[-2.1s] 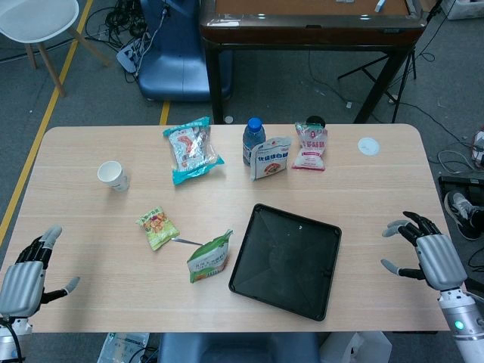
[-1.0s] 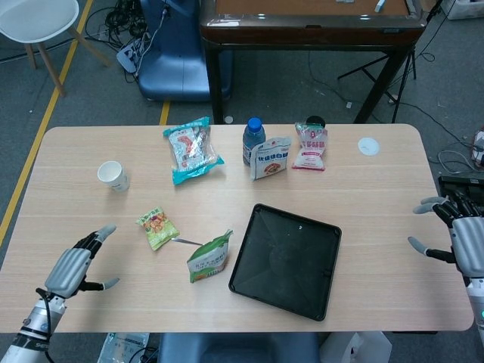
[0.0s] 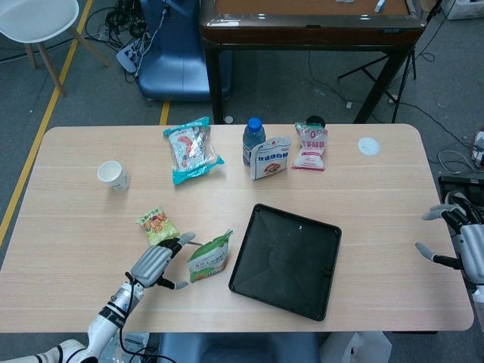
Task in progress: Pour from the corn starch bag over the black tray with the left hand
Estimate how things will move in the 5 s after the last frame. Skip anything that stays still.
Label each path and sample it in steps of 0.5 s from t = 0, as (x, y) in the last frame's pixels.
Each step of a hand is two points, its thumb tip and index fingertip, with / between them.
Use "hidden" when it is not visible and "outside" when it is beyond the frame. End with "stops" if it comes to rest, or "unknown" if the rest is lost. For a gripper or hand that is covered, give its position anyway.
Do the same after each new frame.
green and white corn starch bag: (209, 259) (209, 259) (209, 259) (205, 256) (199, 252) (209, 253) (230, 263) (235, 265) (229, 263) (221, 264) (221, 269)
left robot hand: (187, 283)/(194, 234) (198, 281)/(206, 237) (206, 280)/(213, 240) (207, 274)/(210, 242) (201, 267)/(206, 240) (203, 264)/(219, 241) (221, 270)/(235, 245) (224, 269)/(243, 252) (216, 268)/(241, 255) (209, 270)/(235, 260) (208, 276)/(235, 266)

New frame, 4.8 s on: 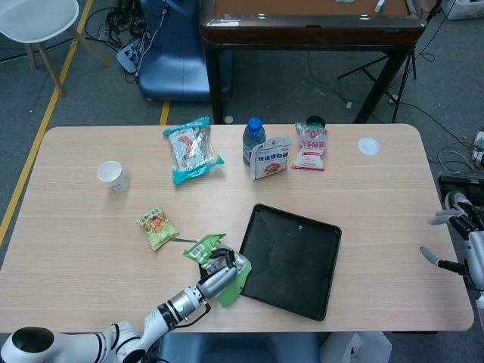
green and white corn starch bag: (220, 268) (222, 270) (214, 262) (218, 264) (214, 265) (219, 264) (217, 257) (204, 247) (195, 241) (196, 243) (198, 247)
left robot hand: (207, 275)/(234, 265) (209, 277)/(237, 266) (200, 268)/(226, 259) (204, 269)/(230, 257) (200, 271)/(225, 260) (206, 269)/(228, 253) (210, 263)/(225, 244) (202, 256)/(213, 234) (196, 253)/(205, 228) (199, 257)/(207, 230) (199, 262)/(209, 230)

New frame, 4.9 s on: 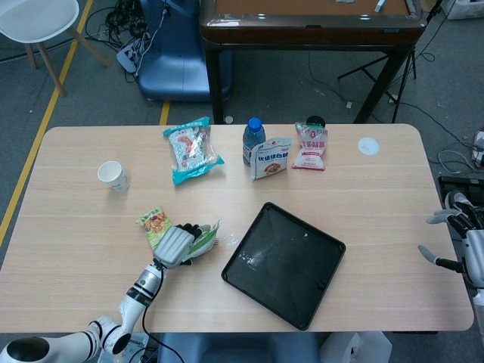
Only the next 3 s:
green and white corn starch bag: (197, 245) (203, 253) (209, 260) (218, 261) stops
left robot hand: (198, 260)/(209, 228) (203, 269)/(212, 236) (208, 277)/(215, 243) (214, 280)/(225, 247) (209, 282)/(218, 244) (202, 284)/(216, 242) (186, 279)/(200, 236)

